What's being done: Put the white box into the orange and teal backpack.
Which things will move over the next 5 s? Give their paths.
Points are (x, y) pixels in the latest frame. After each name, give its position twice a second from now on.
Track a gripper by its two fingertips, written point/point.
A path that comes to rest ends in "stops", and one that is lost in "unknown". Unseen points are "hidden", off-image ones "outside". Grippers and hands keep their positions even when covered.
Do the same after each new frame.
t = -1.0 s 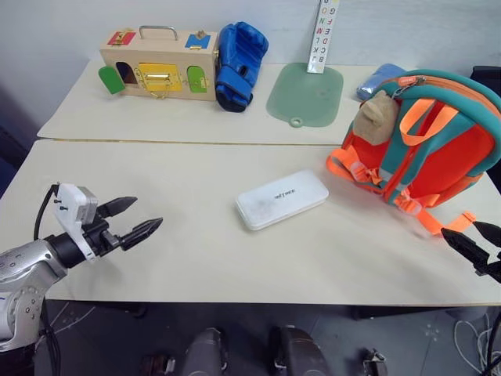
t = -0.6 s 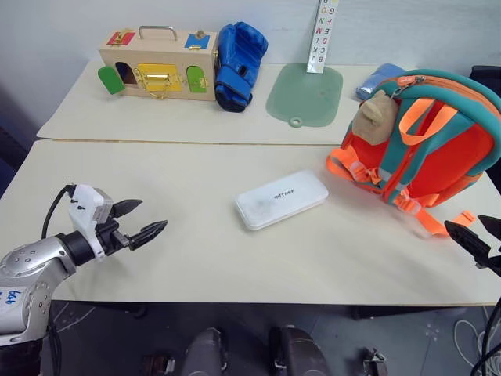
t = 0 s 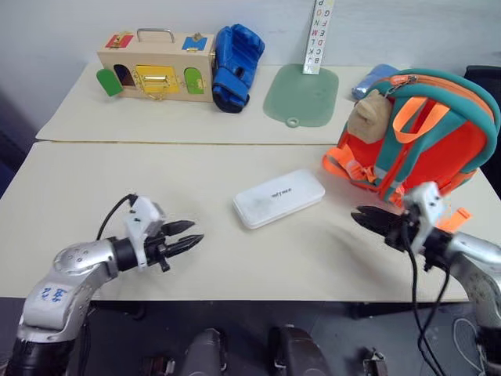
white plastic box: (280, 199) (280, 199) (272, 200) (257, 207) (249, 211) (249, 210) (250, 204) (250, 198) (239, 168) (224, 161) (196, 144)
orange and teal backpack: (423, 139) (415, 137) (408, 134) (410, 135) (412, 136) (412, 136) (412, 136) (412, 136) (409, 134) (412, 131) (407, 141)
beige plush zipper charm: (369, 117) (361, 114) (351, 109) (355, 111) (357, 112) (357, 112) (357, 112) (357, 112) (354, 110) (358, 106) (344, 123)
left gripper: (196, 223)/(204, 236) (224, 211)/(226, 213) (225, 205)/(228, 208) (196, 207)/(201, 212) (180, 206)/(189, 213) (199, 205)/(204, 205) (214, 201)/(219, 200) (229, 197)/(235, 195) (218, 175)/(223, 172) (210, 169)/(214, 165) (187, 154)/(191, 150)
right gripper: (350, 214)/(356, 208) (323, 187)/(326, 186) (313, 186)/(316, 185) (306, 205)/(309, 203) (306, 215)/(309, 213) (306, 215)/(309, 213) (310, 217)/(313, 215) (313, 220)/(316, 218) (376, 186)/(406, 177) (346, 139)/(380, 135) (335, 159)/(368, 149)

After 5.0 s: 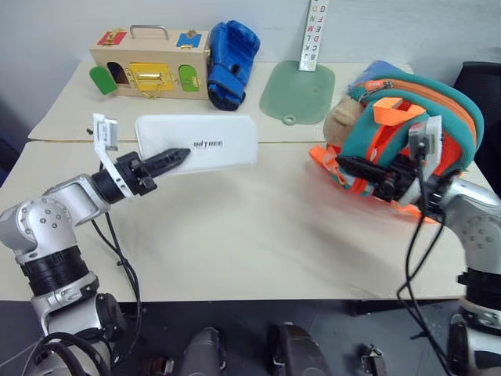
white plastic box: (196, 144) (243, 96) (238, 92) (255, 128) (314, 160) hidden hidden hidden hidden hidden hidden
orange and teal backpack: (407, 141) (366, 179) (363, 183) (366, 186) (364, 186) (351, 183) (353, 184) (352, 183) (354, 184) (341, 189) (350, 186)
beige plush zipper charm: (344, 123) (323, 183) (323, 184) (326, 184) (319, 187) (303, 187) (300, 181) (300, 179) (299, 179) (223, 174) (248, 193)
left gripper: (187, 154)/(191, 150) (222, 116)/(228, 111) (216, 118)/(221, 114) (233, 150)/(238, 146) (296, 173)/(301, 177) (303, 162)/(307, 197) (288, 149)/(294, 197) (300, 154)/(306, 193) (291, 165)/(298, 182) (215, 159)/(218, 172) (241, 180)/(246, 193)
right gripper: (335, 159)/(368, 149) (365, 211)/(384, 192) (356, 224)/(376, 202) (359, 227)/(378, 205) (349, 227)/(370, 205) (333, 223)/(355, 202) (324, 223)/(347, 203) (320, 223)/(344, 204) (322, 222)/(346, 204) (339, 228)/(359, 212) (328, 223)/(351, 208)

